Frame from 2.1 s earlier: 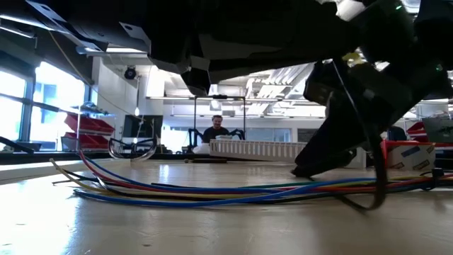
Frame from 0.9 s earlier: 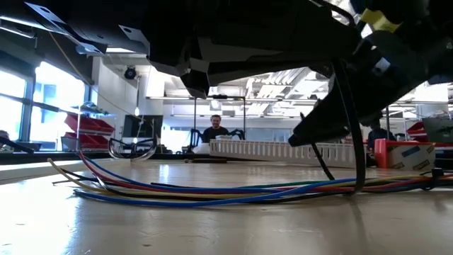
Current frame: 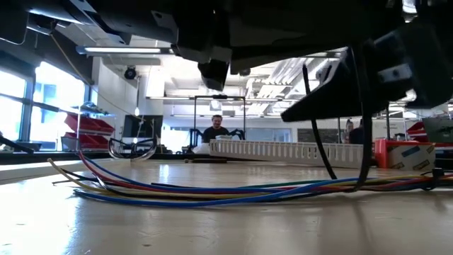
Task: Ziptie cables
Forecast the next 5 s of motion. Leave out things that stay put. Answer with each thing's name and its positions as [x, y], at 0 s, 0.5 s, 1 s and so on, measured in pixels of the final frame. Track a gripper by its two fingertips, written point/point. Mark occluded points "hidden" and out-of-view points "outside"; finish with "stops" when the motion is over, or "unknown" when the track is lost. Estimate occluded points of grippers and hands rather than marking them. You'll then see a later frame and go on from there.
black zip tie: [343, 118] [350, 120] [354, 121] [357, 122] [357, 126] [357, 129] [354, 130] [352, 130] stops
robot's left gripper: [376, 27]/[376, 27] [376, 27]/[376, 27] [376, 27]/[376, 27] [376, 26]/[376, 26] [377, 26]/[377, 26] [377, 25]/[377, 25] [377, 26]/[377, 26] [372, 40]/[372, 40] [366, 58]/[366, 58] [366, 56]/[366, 56] [370, 51]/[370, 51]
robot's right gripper: [281, 119]/[281, 119] [304, 119]/[301, 117] [312, 93]/[312, 95] [330, 118]/[331, 120] [270, 121]/[271, 125] [300, 140]/[292, 143] [305, 116]/[304, 117] [224, 99]/[224, 99] [232, 93]/[233, 94] [356, 123]/[355, 137] [330, 157]/[339, 177]

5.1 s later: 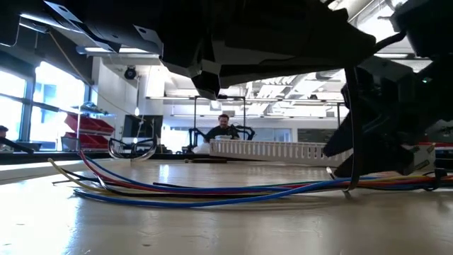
black zip tie: [352, 133] [354, 136] [356, 137] [358, 138] [360, 139] [362, 130] [350, 123] [371, 133] [379, 127] [373, 123] [372, 122]
robot's left gripper: [370, 51]/[370, 51] [370, 51]/[370, 51] [370, 52]/[370, 52] [371, 48]/[371, 48] [371, 48]/[371, 48] [371, 48]/[371, 48] [365, 56]/[365, 56] [386, 68]/[386, 68] [403, 60]/[403, 60] stops
robot's right gripper: [324, 161]/[333, 181] [303, 160]/[311, 178] [311, 156]/[321, 167] [306, 168]/[313, 184] [317, 153]/[316, 176] [343, 151]/[339, 157] [321, 121]/[321, 121] [320, 137]/[320, 137] [343, 116]/[343, 116] [332, 110]/[332, 110] [329, 103]/[329, 103]

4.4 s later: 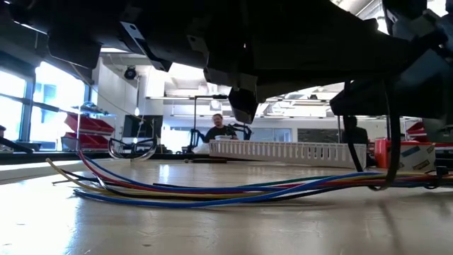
black zip tie: [374, 123] [372, 122] [371, 121] [369, 120] [371, 118] [371, 116] [367, 120] [359, 124] [349, 141] [345, 139] [339, 136]
bundle of multicoloured cables: [261, 190] [261, 190] [261, 189] [260, 189] [260, 188] [263, 190] [269, 196] [268, 196] [267, 195] [267, 193] [266, 191]
robot's left gripper: [407, 58]/[407, 58] [406, 59]/[406, 59] [405, 59]/[405, 59] [405, 59]/[405, 59] [405, 59]/[405, 59] [405, 62]/[405, 62] [397, 84]/[397, 84] [390, 74]/[390, 74] [398, 130]/[398, 130] [393, 139]/[393, 139] [390, 135]/[390, 135]
robot's right gripper: [333, 110]/[333, 110] [329, 104]/[329, 104] [327, 103]/[327, 103] [331, 102]/[331, 102] [334, 92]/[334, 92] [337, 69]/[337, 69] [341, 100]/[341, 99] outside/[403, 23] outside [402, 105]/[378, 130] [385, 150]/[378, 154]

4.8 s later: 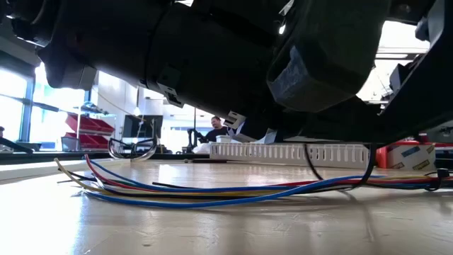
black zip tie: [343, 137] [333, 134] [323, 130] [316, 128] [314, 129] stops
robot's left gripper: [390, 135]/[390, 135] [394, 133]/[403, 132] [361, 42]/[400, 24] [387, 82]/[406, 84] [390, 92]/[395, 92] [368, 101]/[371, 103] [358, 98]/[363, 101] [359, 98]/[363, 99] [363, 93]/[367, 94] [363, 95]/[363, 95] [363, 94]/[363, 94]
robot's right gripper: [380, 135]/[367, 148] [396, 147]/[395, 147] [378, 132]/[378, 132] [375, 119]/[375, 119] [377, 119]/[377, 119] [380, 119]/[380, 119] [381, 119]/[381, 119] [381, 119]/[381, 119] [381, 119]/[381, 119] [381, 119]/[380, 119] [438, 89]/[388, 98]

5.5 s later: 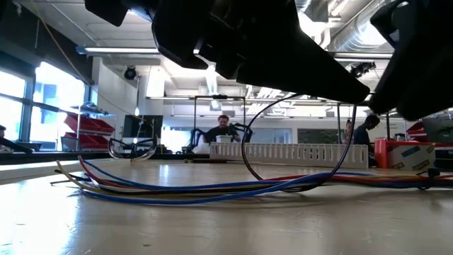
black zip tie: [313, 131] [313, 131] [312, 131] [311, 131] [300, 128] [285, 125] [289, 118] [294, 112] [290, 118] [287, 116] [287, 115]
bundle of multicoloured cables: [264, 187] [264, 187] [264, 186] [263, 185] [259, 178] [254, 169] [255, 166] [256, 164] [255, 171] stops
robot's left gripper: [363, 95]/[363, 95] [363, 95]/[363, 95] [363, 95]/[363, 95] [364, 93]/[364, 93] [351, 89]/[351, 89] [334, 79]/[334, 79] [340, 73]/[340, 73] [340, 72]/[340, 72] [329, 85]/[329, 85] [333, 81]/[333, 81] [334, 80]/[334, 80]
robot's right gripper: [404, 114]/[378, 110] [375, 99]/[363, 97] [382, 111]/[379, 110] [365, 109]/[357, 108] [377, 111]/[377, 111] outside [362, 82]/[340, 78] [345, 95]/[340, 94] [394, 113]/[394, 113] [452, 50]/[426, 51] [353, 96]/[336, 88]

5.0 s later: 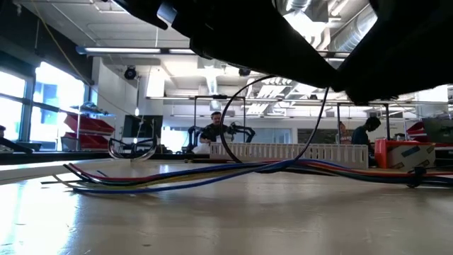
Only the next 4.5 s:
robot's left gripper: [334, 80]/[334, 80] [336, 77]/[336, 77] [336, 78]/[336, 78] [335, 78]/[335, 78] [335, 78]/[335, 78] [330, 79]/[330, 79] [335, 74]/[335, 74] [337, 71]/[337, 71] [339, 69]/[339, 69] [327, 83]/[327, 83]
robot's right gripper: [353, 96]/[336, 88] [350, 102]/[347, 100] [362, 104]/[352, 98] [352, 95]/[343, 90] [349, 92]/[349, 92] [416, 191]/[416, 191] [445, 52]/[412, 54] [343, 92]/[336, 86] [349, 88]/[349, 88] [437, 174]/[437, 174]

